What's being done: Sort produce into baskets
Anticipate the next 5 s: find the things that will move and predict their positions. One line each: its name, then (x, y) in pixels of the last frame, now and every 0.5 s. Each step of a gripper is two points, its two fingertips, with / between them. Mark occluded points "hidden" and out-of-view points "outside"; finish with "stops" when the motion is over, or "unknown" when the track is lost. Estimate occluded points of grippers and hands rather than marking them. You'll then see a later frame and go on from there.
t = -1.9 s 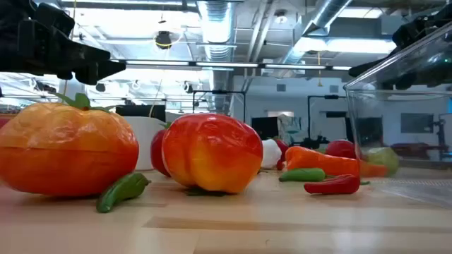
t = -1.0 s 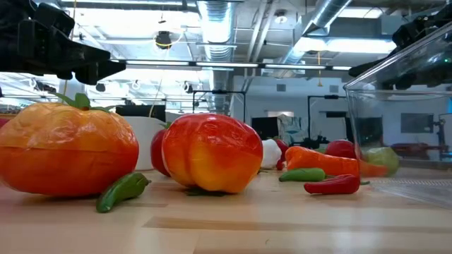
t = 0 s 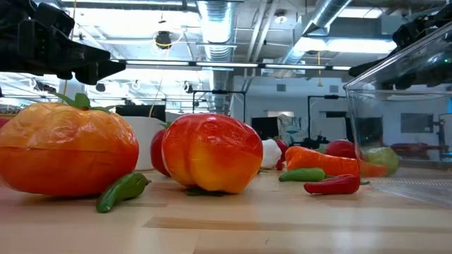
green cucumber: (338, 157) (338, 157) (338, 157) (338, 157) (338, 157) (338, 157) (338, 157) (338, 157) (338, 156) (339, 145) (354, 106)
robot's right gripper: (349, 76)/(348, 78) (349, 66)/(346, 74) (351, 46)/(344, 63) (340, 37)/(340, 53) (317, 70)/(329, 75) (311, 120)/(325, 124) (310, 145)/(323, 147) (314, 157)/(326, 155) (319, 157)/(327, 156) (324, 150)/(331, 149) (324, 105)/(331, 107)

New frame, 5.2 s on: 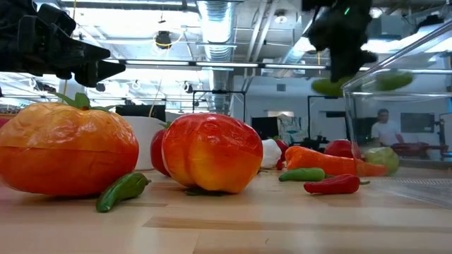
green cucumber: (362, 83) (431, 28) hidden hidden hidden hidden hidden hidden hidden hidden hidden
robot's right gripper: (338, 81)/(346, 86) outside outside outside outside (406, 50)/(422, 62) (369, 65)/(388, 74) (367, 86)/(388, 90) (358, 111)/(385, 113) (368, 137)/(398, 137) (369, 152)/(401, 152)

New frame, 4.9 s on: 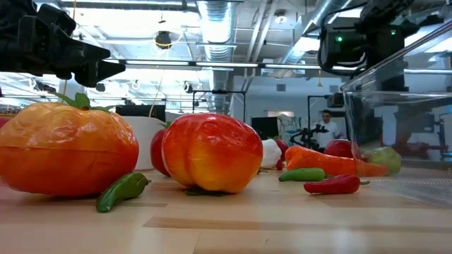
light green pear: (381, 162) (387, 161) (385, 146) (383, 132) hidden hidden hidden hidden hidden hidden hidden
robot's left gripper: (124, 69)/(110, 57) (124, 69)/(110, 57) (124, 69)/(110, 57) (124, 69)/(110, 57) (124, 69)/(110, 57) (124, 69)/(110, 57) (124, 69)/(110, 57) (124, 69)/(110, 57) (124, 69)/(110, 57) (124, 69)/(110, 57) (125, 60)/(114, 46)
robot's right gripper: (370, 151)/(402, 151) (372, 161)/(404, 162) (379, 161)/(399, 162) (372, 138)/(391, 142) (377, 75)/(392, 89) outside outside outside outside outside outside

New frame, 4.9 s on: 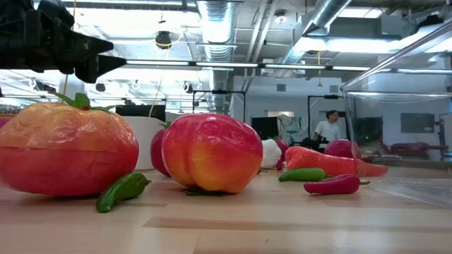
robot's left gripper: (125, 62)/(114, 48) (136, 49)/(126, 34) (168, 51)/(160, 33) (195, 39)/(175, 11) (199, 68)/(174, 40) (198, 70)/(166, 52) (196, 72)/(169, 46) (199, 67)/(183, 49) (196, 68)/(181, 49) (203, 82)/(183, 70) (188, 138)/(162, 138)
robot's right gripper: outside outside/(373, 5) (327, 6)/(328, 34) (305, 51)/(311, 69) (298, 76)/(306, 90) (290, 72)/(299, 88) stops

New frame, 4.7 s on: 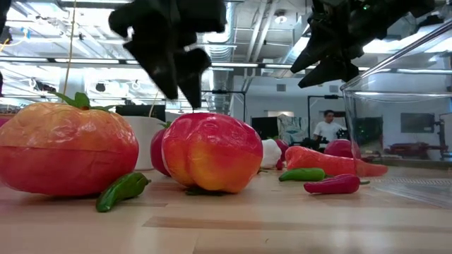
small red tomato: (174, 152) (174, 152) (174, 152) (118, 99) (56, 75) (1, 91) hidden hidden hidden hidden hidden
robot's left gripper: (197, 108)/(175, 102) (186, 151)/(160, 155) (185, 151)/(165, 155) (149, 92)/(128, 84) (53, 89)/(31, 78) outside outside outside outside outside (31, 66)/outside

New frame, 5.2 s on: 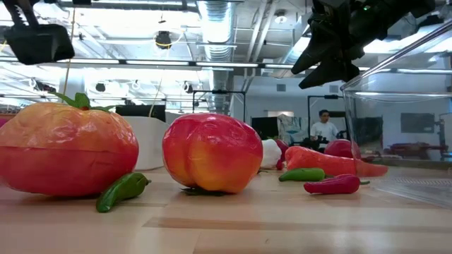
large orange tomato: (67, 149) (67, 149) (67, 149) (67, 149) (60, 151) (59, 152) (59, 152) (26, 104) hidden hidden hidden
robot's left gripper: (49, 56)/outside (70, 42)/outside (96, 33)/outside (101, 108)/(57, 52) (102, 151)/(58, 127) (101, 151)/(58, 124) (96, 150)/(63, 130) (74, 121)/(20, 94) outside outside outside

